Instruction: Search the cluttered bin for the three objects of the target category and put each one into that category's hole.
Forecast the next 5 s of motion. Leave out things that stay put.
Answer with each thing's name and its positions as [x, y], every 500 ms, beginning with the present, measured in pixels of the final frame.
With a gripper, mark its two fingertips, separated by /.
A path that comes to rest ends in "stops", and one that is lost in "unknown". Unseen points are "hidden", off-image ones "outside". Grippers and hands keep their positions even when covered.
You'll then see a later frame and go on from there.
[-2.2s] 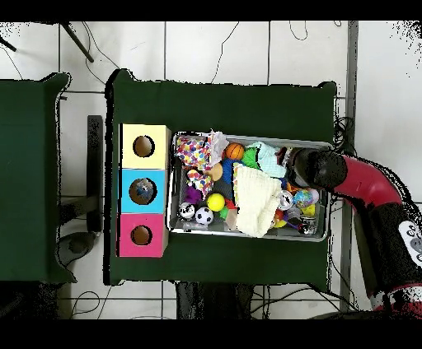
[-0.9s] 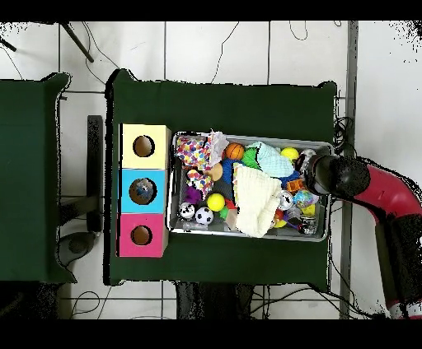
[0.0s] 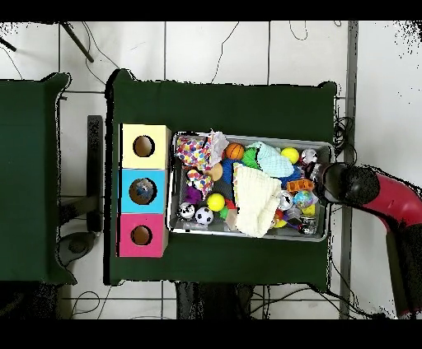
gripper: [310, 170]/[321, 174] [314, 172]/[325, 176] [309, 172]/[320, 176] [300, 174]/[311, 178] [298, 172]/[309, 176] [295, 162]/[307, 164] [296, 160]/[308, 162] [297, 160]/[309, 163] [298, 161]/[309, 165] [295, 162]/[306, 165] [294, 163]/[305, 166]

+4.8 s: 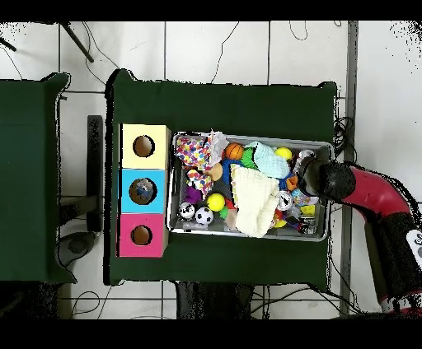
gripper: [294, 162]/[306, 165] [292, 165]/[303, 169] [290, 171]/[302, 173] [290, 171]/[301, 172] [288, 170]/[300, 171] [289, 170]/[298, 171] [289, 169]/[295, 170] [288, 170]/[288, 170] [284, 176]/[284, 176] [280, 181]/[282, 181] [276, 177]/[288, 177]

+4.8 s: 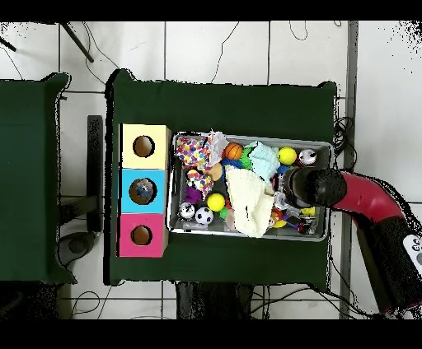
gripper: [274, 181]/[286, 181] [275, 176]/[288, 176] [275, 174]/[287, 173] [283, 167]/[296, 166] [303, 158]/[316, 158] [314, 160]/[327, 161] [311, 161]/[324, 161] [310, 162]/[323, 162] [301, 158]/[315, 158] [293, 159]/[306, 159] [285, 167]/[298, 167]

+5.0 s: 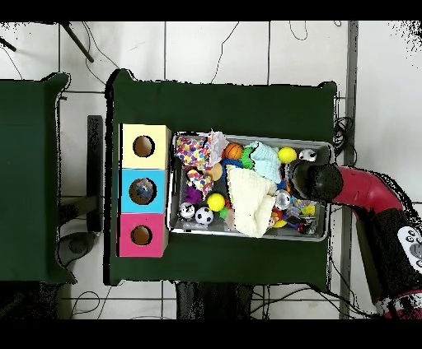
gripper: [285, 168]/[297, 167] [293, 168]/[305, 168] [309, 166]/[322, 167] [310, 176]/[323, 177] [302, 183]/[315, 184] [300, 180]/[312, 181] [299, 176]/[311, 178] [298, 175]/[311, 176] [296, 169]/[309, 171] [282, 162]/[295, 163] [287, 164]/[299, 166]

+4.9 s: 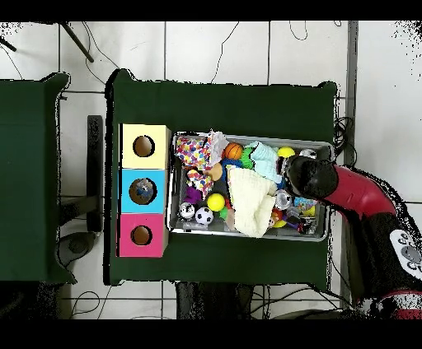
gripper: [287, 164]/[299, 166] [299, 170]/[312, 172] [300, 171]/[313, 174] [298, 171]/[310, 174] [298, 170]/[310, 173] [295, 171]/[308, 174] [295, 171]/[307, 174] [295, 171]/[307, 174] [297, 166]/[310, 169] stops

